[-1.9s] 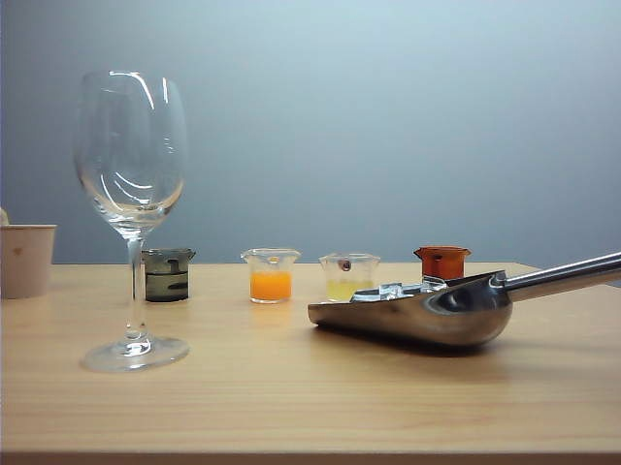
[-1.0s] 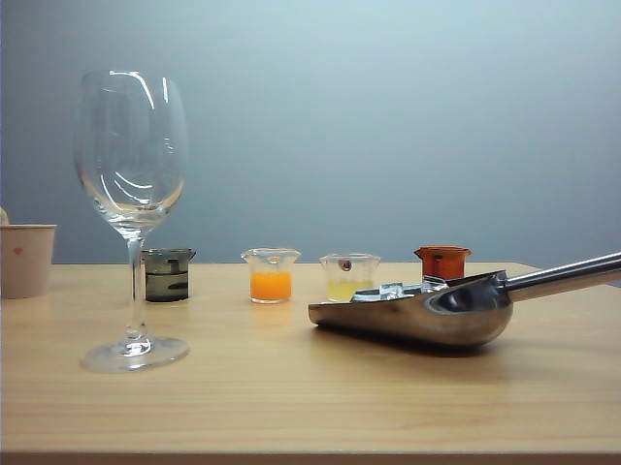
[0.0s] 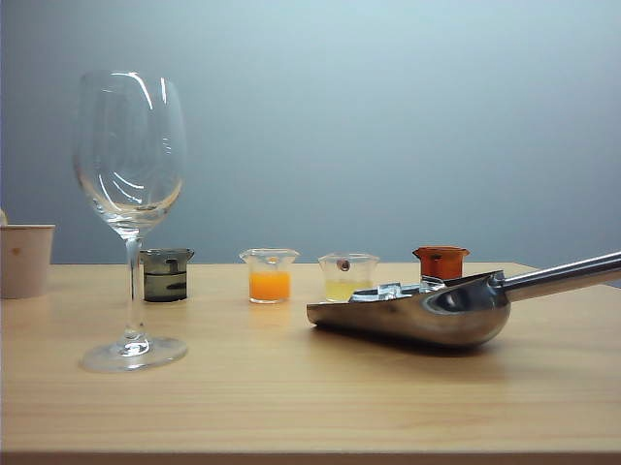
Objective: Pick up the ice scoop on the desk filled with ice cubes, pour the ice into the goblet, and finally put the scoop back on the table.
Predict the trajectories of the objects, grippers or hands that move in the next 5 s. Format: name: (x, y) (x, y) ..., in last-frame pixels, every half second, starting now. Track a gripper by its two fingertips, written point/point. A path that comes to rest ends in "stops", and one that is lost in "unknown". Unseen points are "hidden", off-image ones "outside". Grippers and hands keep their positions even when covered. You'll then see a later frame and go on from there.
metal ice scoop: (454, 306) (454, 306) (454, 306) (454, 306) (454, 306) (454, 306) (453, 301) (449, 299) (377, 292) (345, 249) (351, 201)
clear ice cubes: (401, 298) (401, 298) (401, 298) (401, 298) (401, 298) (401, 298) (400, 294) (400, 292) (337, 283) (304, 237) hidden
robot's left gripper: outside outside outside outside (50, 14)/(50, 14) stops
robot's right gripper: outside outside outside (568, 202)/outside (551, 239)/(613, 337) (579, 262)/(598, 293) (585, 261)/(592, 275) (580, 277)/(584, 291) (515, 261)/(519, 274) (493, 224)/(495, 237) (476, 174)/(476, 187)

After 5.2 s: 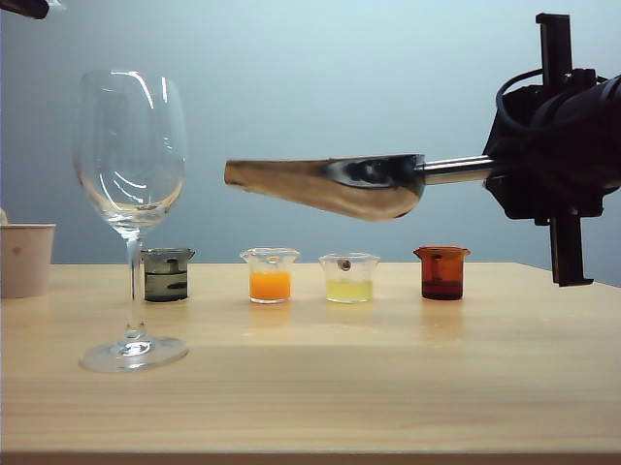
metal ice scoop: (361, 181) (318, 120) (296, 69) (290, 47) (277, 38) (266, 34) (268, 40) (275, 47) (274, 43) stops
clear ice cubes: hidden hidden hidden hidden hidden hidden hidden hidden (148, 102) (130, 151) (125, 162)
robot's left gripper: (49, 14)/(49, 14) (49, 15)/(49, 15) (37, 34)/(37, 34) outside stops
robot's right gripper: (486, 167)/(486, 180) (435, 99)/(436, 110) (402, 40)/(404, 50) (404, 43)/(406, 54) (388, 32)/(390, 43) (379, 33)/(382, 44) (378, 33)/(382, 44) (376, 25)/(379, 35) (370, 23)/(374, 34) (370, 22)/(374, 32) (369, 15)/(372, 26)

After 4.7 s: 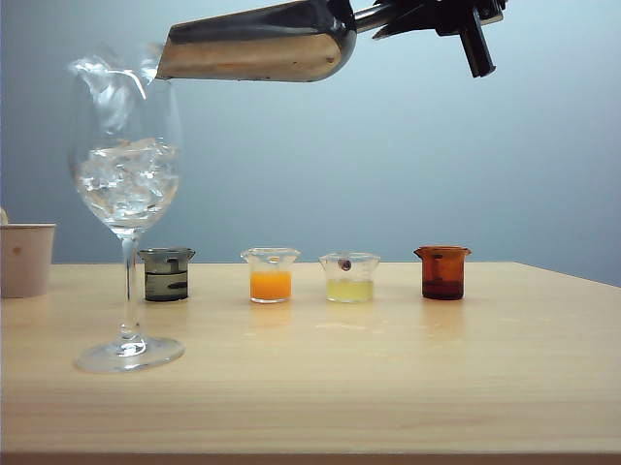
metal ice scoop: (274, 42) (274, 39) (285, 36) (370, 46) (557, 95) (599, 215) (598, 265) (598, 280) stops
robot's right gripper: (370, 22)/(374, 32) (369, 15)/(372, 26) (368, 14)/(372, 25) (465, 21)/(468, 31) (619, 38)/outside outside outside outside outside outside outside

